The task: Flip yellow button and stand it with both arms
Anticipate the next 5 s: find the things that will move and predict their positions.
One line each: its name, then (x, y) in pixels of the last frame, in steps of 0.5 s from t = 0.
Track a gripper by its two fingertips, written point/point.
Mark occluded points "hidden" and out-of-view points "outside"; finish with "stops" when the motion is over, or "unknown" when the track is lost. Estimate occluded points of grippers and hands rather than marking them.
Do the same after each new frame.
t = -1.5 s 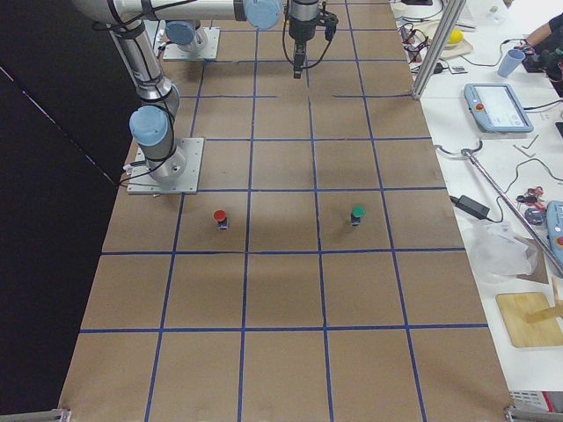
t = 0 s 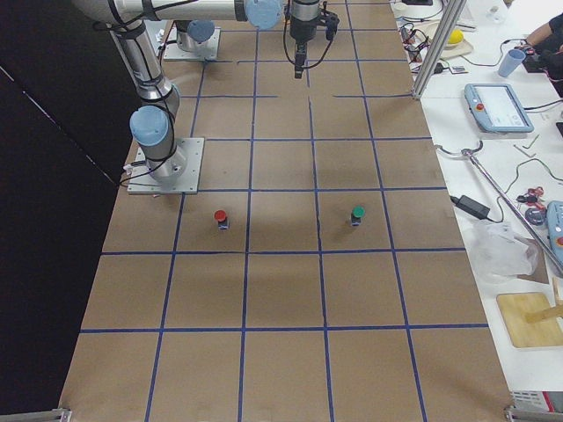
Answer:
robot's left gripper: outside (298, 0)/(285, 5) (299, 7)/(286, 12) (296, 11)/(283, 16) (295, 10)/(284, 15) (292, 14)/(287, 16) (291, 12)/(286, 14) (288, 14)/(284, 12) (286, 10)/(284, 2) (290, 5)/outside (288, 7)/outside
robot's right gripper: (300, 60)/(298, 78) (300, 60)/(298, 78) (300, 60)/(298, 78) (299, 59)/(297, 77) (297, 58)/(295, 76) (295, 60)/(293, 78) (294, 60)/(292, 77) (294, 60)/(292, 78) (294, 66)/(290, 83) (306, 52)/(292, 71) (316, 17)/(294, 33)

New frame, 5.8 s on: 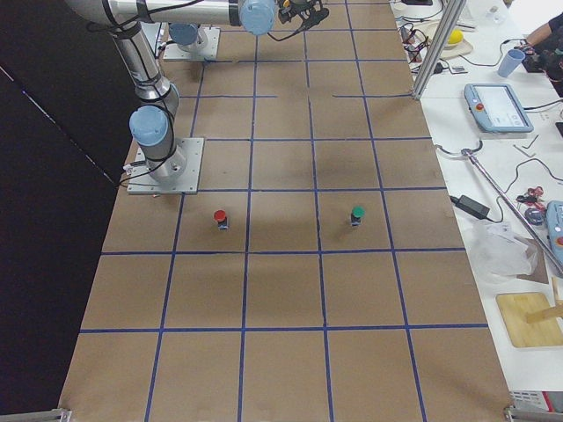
yellow push button: (287, 4) (287, 4) (288, 4) (289, 5) (289, 6) (290, 9) (295, 16) (297, 40) (295, 88) (293, 136) (293, 169)
robot's left gripper: (286, 8)/outside (286, 8)/outside (286, 7)/outside (287, 7)/outside (287, 7)/outside (286, 8)/outside (287, 13)/outside (286, 21)/outside (288, 16)/outside (289, 3)/outside outside
robot's right gripper: (312, 6)/(290, 21) (306, 4)/(284, 17) (304, 3)/(282, 16) (298, 3)/(279, 14) (293, 5)/(281, 12) (293, 6)/(283, 11) (298, 12)/(288, 17) (310, 47)/(302, 55) (306, 97)/(303, 107) (302, 142)/(305, 151) (293, 168)/(300, 176)

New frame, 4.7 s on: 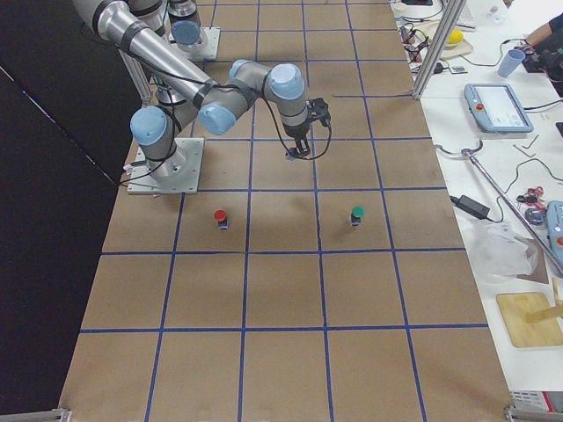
yellow push button: (293, 153) (293, 177) (294, 201) (295, 208) stops
robot's right gripper: (298, 154)/(303, 163) (292, 174)/(300, 181) (294, 195)/(303, 200) (293, 205)/(303, 210) (297, 204)/(307, 208) (296, 205)/(305, 210) (289, 205)/(305, 215) (293, 199)/(307, 220) (303, 163)/(307, 187) (304, 113)/(302, 136) (304, 73)/(300, 92)

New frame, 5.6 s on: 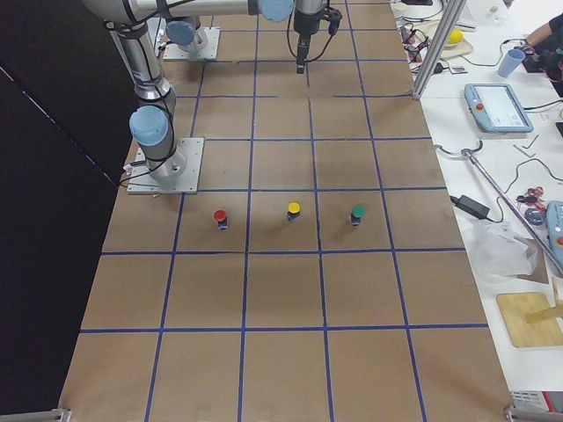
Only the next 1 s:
robot's right gripper: (304, 58)/(300, 73) (293, 60)/(288, 75) (285, 59)/(279, 75)

